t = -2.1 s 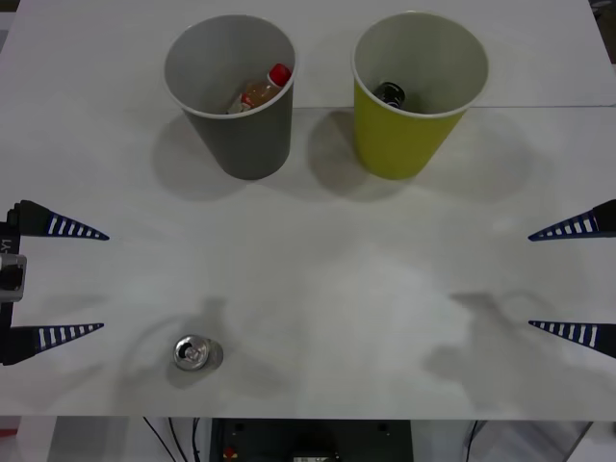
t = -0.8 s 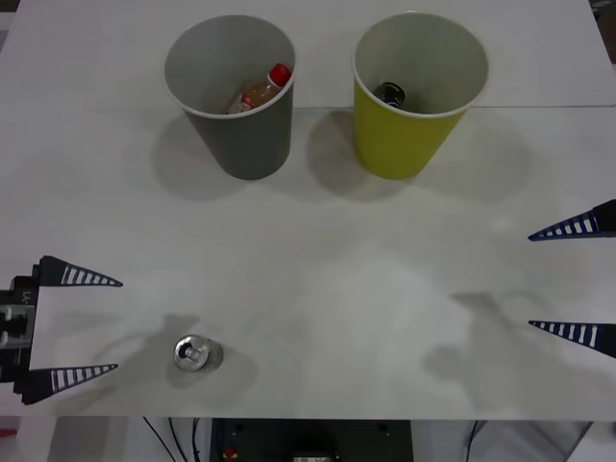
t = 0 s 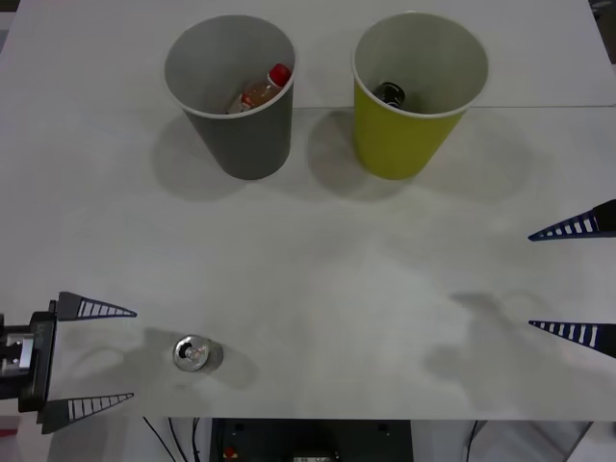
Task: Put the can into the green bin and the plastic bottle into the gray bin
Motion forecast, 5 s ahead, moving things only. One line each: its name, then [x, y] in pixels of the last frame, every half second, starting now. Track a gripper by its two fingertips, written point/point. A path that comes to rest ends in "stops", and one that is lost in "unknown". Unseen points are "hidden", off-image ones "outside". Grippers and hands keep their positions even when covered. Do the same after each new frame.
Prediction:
black can with silver top: [197, 353] [197, 353] [197, 353] [197, 353] [198, 351] [200, 343] [201, 335] [198, 316] [202, 285] [225, 251] [253, 222]
robot's left gripper: [129, 393]/[132, 319] [157, 397]/[156, 327] [191, 386]/[185, 319] [211, 380]/[203, 314] [230, 379]/[220, 314] [232, 361]/[228, 333] [227, 342]/[226, 337] [215, 319]/[214, 314] [220, 288]/[219, 284] [241, 247]/[239, 243] [268, 227]/[266, 222]

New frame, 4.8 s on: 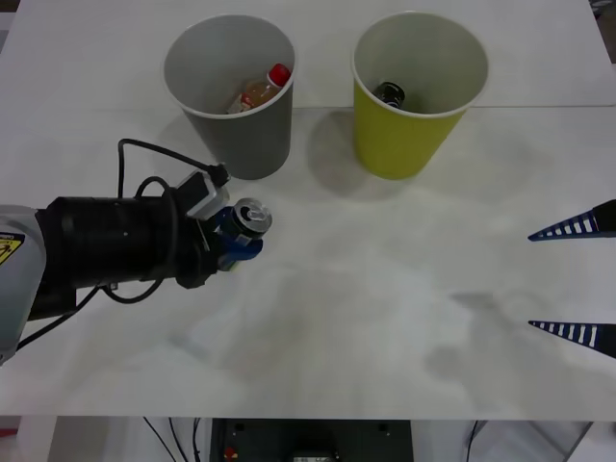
black can with silver top: [241, 234] [270, 204] [298, 153] [327, 93] [374, 41] [412, 23] [428, 53] [412, 112] [411, 113] [406, 117] [406, 117]
robot's left gripper: [257, 234]/[255, 229] [282, 204]/[280, 200] [310, 154]/[307, 149] [339, 89]/[336, 85] [388, 37]/[384, 33] [434, 4]/[430, 1] [450, 28]/[444, 23] [453, 38]/outside [350, 14]/outside [250, 45]/outside [180, 107]/[171, 41]

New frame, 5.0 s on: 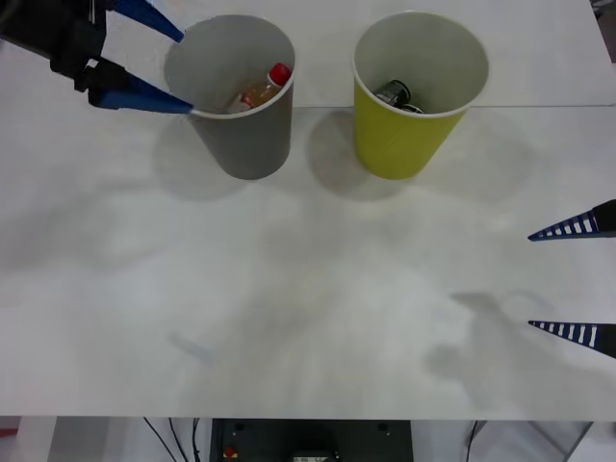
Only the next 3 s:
robot's left gripper: [180, 107]/[171, 41] [135, 175]/[137, 101] [115, 239]/[121, 160] [113, 275]/[120, 197] [117, 306]/[118, 227] [99, 330]/[104, 251] [91, 336]/[96, 257]

